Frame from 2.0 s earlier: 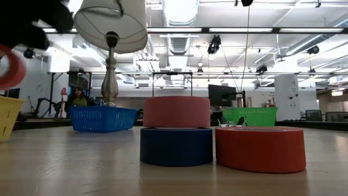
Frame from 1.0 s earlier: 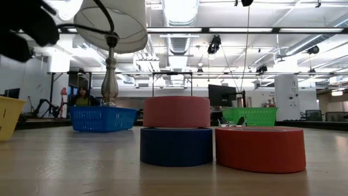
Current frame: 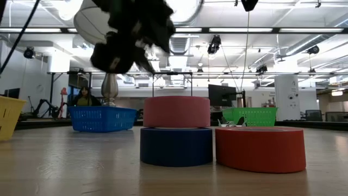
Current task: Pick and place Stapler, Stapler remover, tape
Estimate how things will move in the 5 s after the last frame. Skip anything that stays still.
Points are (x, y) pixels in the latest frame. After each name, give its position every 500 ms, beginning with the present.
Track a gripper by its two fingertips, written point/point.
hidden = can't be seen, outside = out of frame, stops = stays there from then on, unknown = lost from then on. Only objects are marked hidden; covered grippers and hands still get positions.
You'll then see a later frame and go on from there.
pink tape roll: (177, 112) (177, 112) (192, 112) (197, 116) (203, 119) (206, 121) (206, 121) (188, 97) (110, 45) (19, 29) (4, 59)
robot's left gripper: (148, 67)/(162, 48) (154, 107)/(169, 91) (175, 88)/(175, 88) (180, 67)/(182, 63) (187, 71)/(183, 54) (198, 90)/(192, 77) (200, 97)/(195, 90) (179, 87)/(180, 77) (110, 35)/(119, 25) outside outside/(1, 44)
robot's right gripper: outside outside outside/(232, 1) outside/(246, 1) (243, 3)/(243, 6) (243, 4)/(242, 7) (242, 6)/(242, 9) (239, 4)/(239, 7) outside stops

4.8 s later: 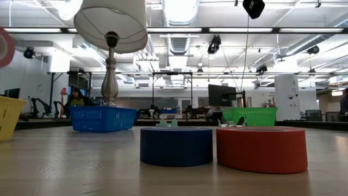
pink tape roll: (1, 47) (8, 76) (2, 86) (6, 91) (5, 93) hidden hidden hidden hidden hidden hidden
blue tape roll: (176, 146) (176, 146) (176, 146) (176, 146) (176, 146) (176, 146) (176, 146) (176, 146) (176, 146) (173, 145) (169, 143)
robot's left gripper: outside outside/(15, 62) outside outside/(3, 68) outside/(4, 75) outside outside outside/(9, 57) (108, 60)/(131, 41) (142, 109)/(166, 87) (152, 136)/(173, 121)
robot's right gripper: outside outside outside outside outside outside (220, 0)/(220, 3) outside outside outside/(223, 2) (225, 2)/(224, 5)

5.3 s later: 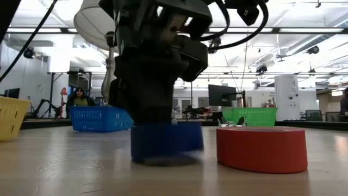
blue tape roll: (167, 142) (81, 72) (12, 16) hidden hidden hidden hidden hidden hidden hidden hidden
red tape roll: (262, 149) (262, 149) (262, 149) (262, 149) (262, 149) (262, 149) (262, 149) (262, 149) (262, 149) (262, 149) (242, 137)
robot's left gripper: (153, 133)/(157, 129) (111, 79)/(112, 76) outside outside outside outside (79, 40)/(91, 24) (125, 40)/(134, 26) (120, 24)/(124, 7) (114, 17)/outside (116, 18)/(118, 1)
robot's right gripper: (225, 2)/(224, 5) (225, 3)/(224, 5) (224, 3)/(224, 5) (224, 3)/(224, 5) (224, 3)/(224, 6) (224, 3)/(224, 6) (227, 7)/(226, 9) (250, 44)/(251, 51) (252, 62)/(265, 88) (270, 124)/(290, 145) (262, 146)/(277, 159)

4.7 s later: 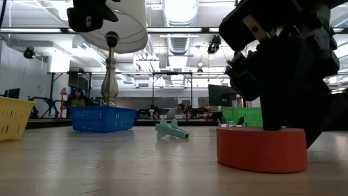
red tape roll: (262, 149) (228, 128) (146, 41) (151, 21) (147, 18) (134, 17) (74, 7) hidden hidden hidden hidden
yellow plastic basket: (13, 118) (13, 118) (13, 118) (13, 118) (13, 118) (13, 118) (13, 118) (13, 118) (13, 118) (10, 116) (6, 116)
robot's left gripper: (114, 17)/outside (116, 19)/(118, 2) (113, 17)/outside (123, 19)/(129, 3) (130, 23)/outside (134, 16)/(138, 6) (88, 11)/outside outside outside outside outside
robot's right gripper: (275, 139)/(295, 159) (237, 142)/(243, 147) (158, 55)/(161, 58) (163, 32)/(166, 34) (156, 25)/(158, 27) (156, 26)/(158, 28) (149, 15)/(159, 26) (147, 14)/(160, 28) (148, 21)/(160, 33) (146, 19)/(158, 31) (141, 14)/(154, 28)

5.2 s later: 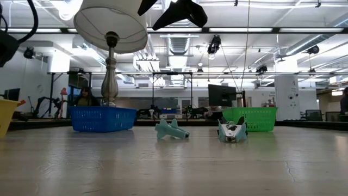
teal staple remover: (232, 132) (232, 132) (232, 132) (232, 132) (232, 132) (212, 116) (193, 100) hidden hidden hidden hidden
robot's right gripper: (141, 14)/(153, 28) (140, 12)/(152, 27) (189, 45)/(199, 57) (237, 103)/(252, 107) (240, 126)/(253, 130) (238, 127)/(243, 129) (213, 106)/(213, 106) (152, 26)/(152, 26) outside outside outside

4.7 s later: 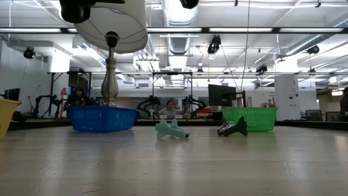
robot's left gripper: (122, 0)/outside outside outside (89, 44)/(91, 41) (99, 83)/(102, 81) (101, 110)/(104, 108) (100, 113)/(104, 111) (99, 101)/(110, 93) (89, 83)/(98, 69) outside outside
robot's right gripper: outside outside outside outside outside/(150, 1) outside/(156, 7) outside/(155, 4) outside/(155, 3) outside/(158, 7) (193, 43)/(197, 48) (237, 91)/(240, 92)

